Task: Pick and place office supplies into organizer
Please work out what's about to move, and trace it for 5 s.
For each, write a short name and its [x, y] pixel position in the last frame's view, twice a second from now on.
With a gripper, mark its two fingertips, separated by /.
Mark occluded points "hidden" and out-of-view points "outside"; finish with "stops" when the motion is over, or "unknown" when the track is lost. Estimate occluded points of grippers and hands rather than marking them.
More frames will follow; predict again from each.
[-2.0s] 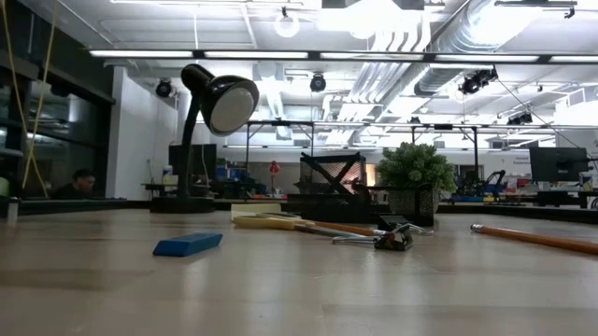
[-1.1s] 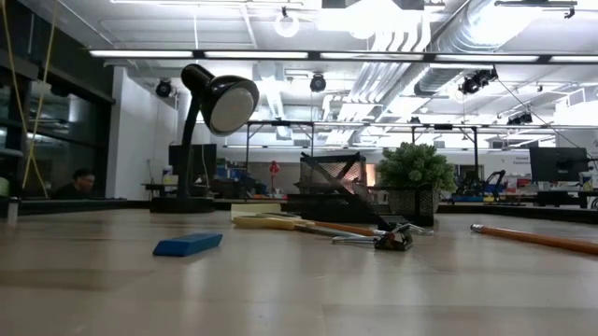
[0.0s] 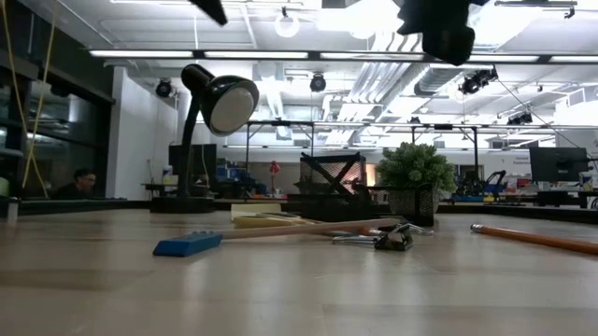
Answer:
light brown pencil: [299, 230] [299, 230] [299, 230] [299, 230] [299, 230] [302, 220] [329, 179] [341, 142] [346, 127] [346, 106] [349, 90]
robot's left gripper: [225, 25]/[225, 25] [169, 86]/[169, 86] [149, 78]/[149, 78] [152, 78]/[152, 78] [154, 78]/[153, 78] [154, 79]/[154, 79] [121, 81]/[121, 81] [127, 80]/[127, 80] [128, 79]/[128, 79] [136, 78]/[135, 78] [140, 78]/[140, 78]
robot's right gripper: [399, 17]/[399, 29] [400, 72]/[392, 90] [414, 179]/[393, 185] [391, 208]/[369, 209] [389, 232]/[372, 230] [385, 231]/[382, 231] [418, 166]/[417, 166] [415, 108]/[415, 108] [397, 111]/[398, 112] [400, 81]/[401, 82] [387, 51]/[388, 52]

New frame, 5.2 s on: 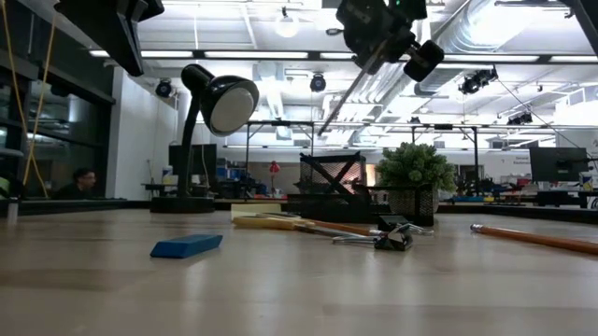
light brown pencil: [351, 89] [340, 111] [341, 134] [343, 156] [345, 163] stops
robot's left gripper: [141, 77]/[141, 77] [145, 77]/[145, 77] [146, 76]/[146, 76] [151, 74]/[150, 74] [154, 72]/[153, 72] [161, 71]/[161, 71] [159, 71]/[159, 71] [155, 73]/[154, 73] [193, 84]/[192, 84] [229, 90]/[229, 90] [228, 91]/[227, 91]
robot's right gripper: [381, 53]/[382, 54] [365, 72]/[367, 73] [363, 107]/[365, 108] [359, 110]/[366, 114] [369, 90]/[375, 96] [411, 33]/[414, 38] [515, 108]/[516, 109] [492, 184]/[493, 184] [457, 191]/[471, 194] [455, 210]/[471, 213] [477, 216]/[495, 218]

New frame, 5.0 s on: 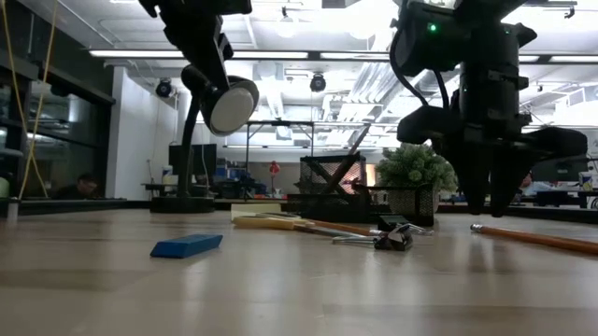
robot's right gripper: [477, 216]/[495, 218] [460, 222]/[479, 224] [456, 236]/[475, 236] [484, 240]/[495, 239] [480, 240]/[487, 240] [473, 233]/[474, 233] [459, 191]/[460, 191] [463, 209]/[476, 210] [460, 226]/[475, 225] [463, 232]/[478, 232] [471, 244]/[473, 244]

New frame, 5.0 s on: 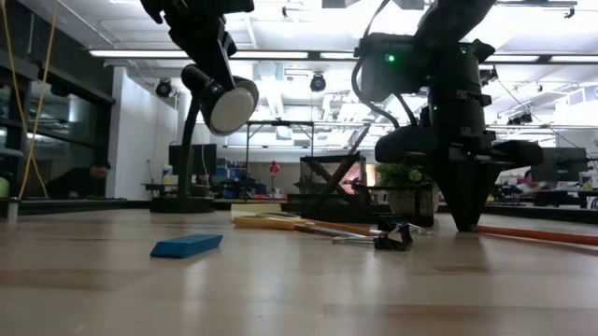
light brown pencil: [345, 163] [345, 163] [345, 163] [345, 163] [345, 163] [332, 161] [310, 157] [332, 161] [344, 163] stops
orange pencil: [536, 235] [534, 220] [508, 154] [389, 88] [348, 100] [337, 133] [333, 156] [340, 164] [349, 166] stops
robot's left gripper: [233, 91]/[233, 90] [233, 91]/[232, 91] [233, 91]/[232, 91] [232, 91]/[231, 91] [227, 93]/[227, 93] [225, 93]/[225, 93] [231, 89]/[231, 89] [232, 89]/[232, 89] [233, 90]/[232, 90] [232, 90]/[232, 90] [209, 101]/[208, 101]
robot's right gripper: [471, 244]/[473, 244] [465, 210]/[465, 210] [434, 128]/[434, 128] [373, 45]/[373, 45] [355, 60]/[355, 60] [359, 96]/[359, 96] [346, 119]/[347, 120] [341, 106]/[348, 112] [352, 56]/[357, 65] [368, 46]/[373, 59] [394, 77]/[399, 84]

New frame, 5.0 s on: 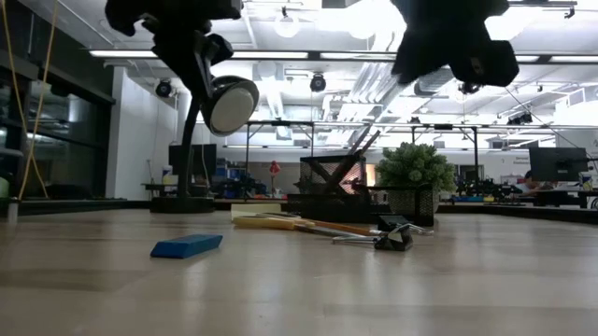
robot's left gripper: [209, 101]/[208, 101] [193, 92]/[193, 92] [152, 66]/[151, 66] [159, 53]/[159, 53] [165, 55]/[165, 54] [165, 55]/[165, 54] [165, 55]/[164, 55] [164, 55]/[164, 55] [165, 57]/[165, 57] [168, 60]/[168, 60] [169, 61]/[168, 60]
robot's right gripper: [394, 77]/[399, 84] [366, 135]/[378, 142] [388, 159]/[401, 162] [387, 167]/[404, 170] [395, 211]/[412, 210] [392, 221]/[406, 219] [393, 221]/[407, 220] [396, 236]/[410, 234] [387, 235]/[403, 236] [385, 211]/[401, 213] [409, 229]/[424, 229]

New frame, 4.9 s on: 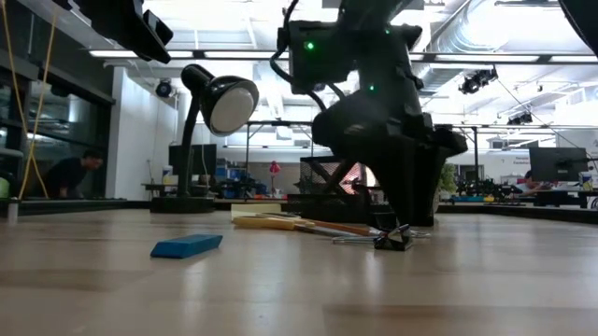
black binder clip: [395, 224] [396, 224] [397, 224] [387, 188] [349, 157] [331, 156] [324, 168] [324, 169] [326, 195] [326, 202] [326, 203]
robot's right gripper: [409, 222]/[424, 221] [420, 255]/[430, 255] [415, 247]/[416, 247] [404, 204]/[404, 204] [353, 154]/[353, 154] [337, 162]/[337, 162] [325, 178]/[325, 178] [331, 181]/[331, 181] [330, 183]/[335, 183] [303, 133]/[310, 136] [354, 118]/[358, 128]

